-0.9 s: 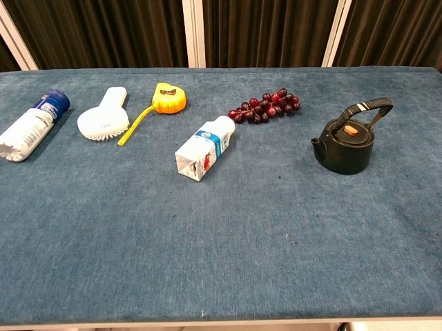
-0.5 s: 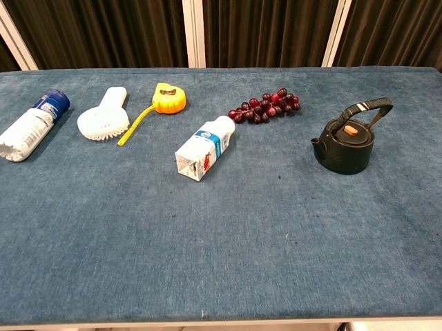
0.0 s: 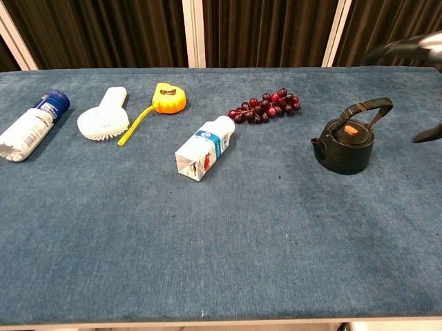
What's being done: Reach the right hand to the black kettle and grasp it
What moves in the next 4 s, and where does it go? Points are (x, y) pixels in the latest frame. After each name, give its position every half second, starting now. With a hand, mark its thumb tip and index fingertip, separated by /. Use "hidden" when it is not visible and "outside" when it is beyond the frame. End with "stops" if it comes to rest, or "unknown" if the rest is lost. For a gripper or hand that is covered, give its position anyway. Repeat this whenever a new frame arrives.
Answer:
black kettle: (347, 141) (347, 141) (347, 141) (348, 142) (348, 143) (354, 141) (375, 123) (384, 118) (379, 109)
right robot hand: (413, 141)/(363, 60) (383, 150)/(342, 105) (378, 157)/(356, 125) (377, 166)/(377, 139) (373, 170)/(386, 141) (367, 155)/(397, 118) (366, 118)/(417, 84) (372, 80)/(423, 72) (363, 74)/(416, 70)

